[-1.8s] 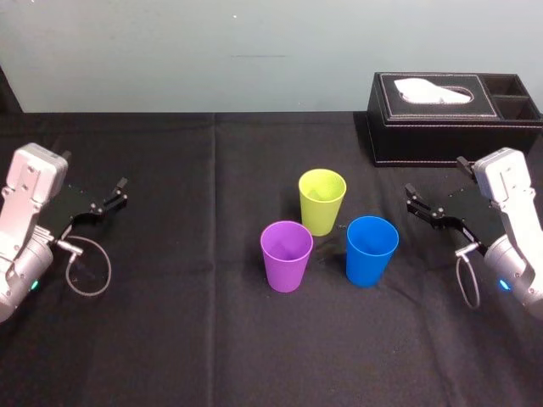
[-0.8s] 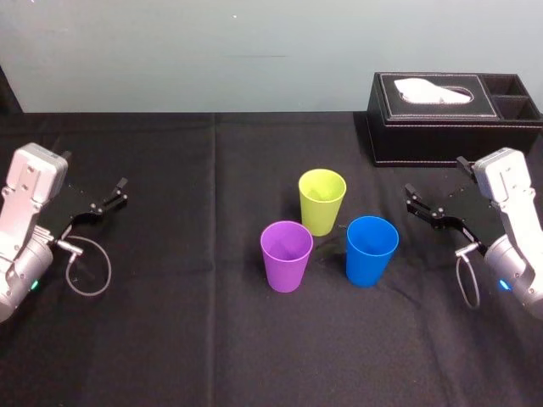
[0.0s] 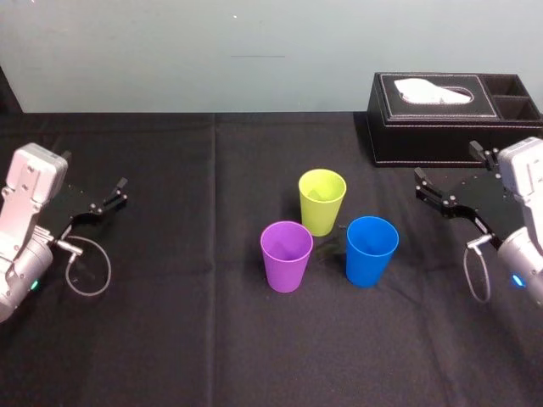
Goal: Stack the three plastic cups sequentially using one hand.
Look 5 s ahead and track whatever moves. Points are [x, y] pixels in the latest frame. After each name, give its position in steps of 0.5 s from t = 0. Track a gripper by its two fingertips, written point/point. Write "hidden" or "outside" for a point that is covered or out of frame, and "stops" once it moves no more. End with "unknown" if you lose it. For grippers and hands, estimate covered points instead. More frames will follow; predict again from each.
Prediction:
blue plastic cup: [371, 250] [371, 250] [371, 250] [371, 250] [371, 250] [371, 250] [371, 250] [371, 250] [367, 249] [364, 248] [362, 239]
robot's right gripper: [418, 170]/[468, 146] [429, 218]/[480, 193] [410, 279]/[457, 254] [376, 284]/[421, 259] [359, 269]/[403, 246] [353, 259]/[396, 236] [346, 251]/[389, 229] [341, 250]/[384, 228] [338, 248]/[381, 226] [341, 246]/[376, 228] [343, 240]/[375, 223]

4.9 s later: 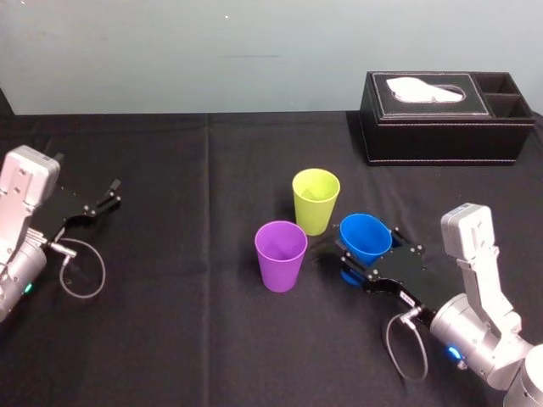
blue plastic cup: [363, 248] [356, 206] [349, 165] [336, 146] [324, 152] [321, 162] [322, 173] [322, 178] [321, 188] [320, 194] [320, 194]
robot's right gripper: [343, 243]/[375, 227] [342, 209]/[375, 193] [329, 150]/[361, 136] [305, 136]/[336, 122] [298, 148]/[328, 133] [296, 156]/[325, 141] [297, 169]/[326, 154] [298, 173]/[327, 158] [297, 174]/[329, 157] [294, 173]/[334, 151] [316, 190]/[357, 162]

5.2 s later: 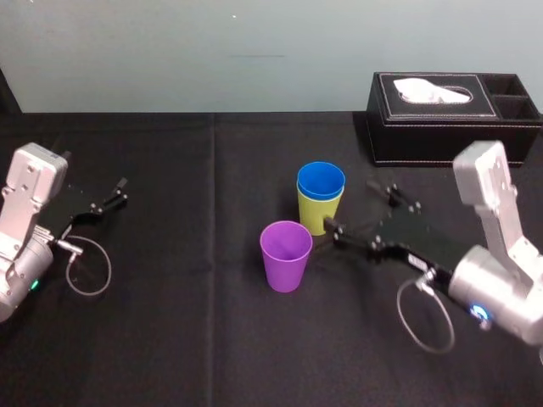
purple plastic cup: [286, 255] [286, 255] [286, 255] [286, 255] [286, 255] [285, 255] [285, 255] [287, 247] [297, 215] [307, 181] [315, 156]
robot's right gripper: [324, 222]/[364, 191] [312, 293]/[348, 257] [285, 292]/[320, 256] [269, 274]/[304, 240] [257, 262]/[293, 229] [259, 261]/[292, 230] [262, 258]/[289, 233] [262, 253]/[289, 228] [271, 219]/[298, 194] [285, 179]/[313, 156] [297, 152]/[326, 132]

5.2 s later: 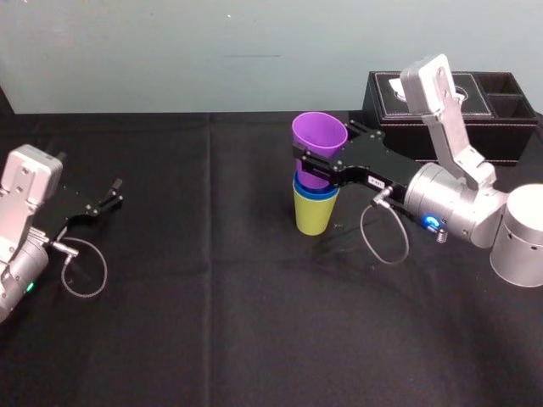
purple plastic cup: [318, 149] [319, 157] [321, 165] [322, 174] [322, 179] [321, 182] [321, 185] stops
robot's right gripper: [299, 146]/[328, 126] [301, 149]/[330, 130] [300, 163]/[328, 144] [300, 172]/[327, 154] [300, 177]/[327, 159] [297, 179]/[330, 157] [295, 181]/[333, 155] [308, 165]/[349, 140] [379, 152]/[429, 141] [394, 166]/[444, 157] [393, 166]/[443, 157]

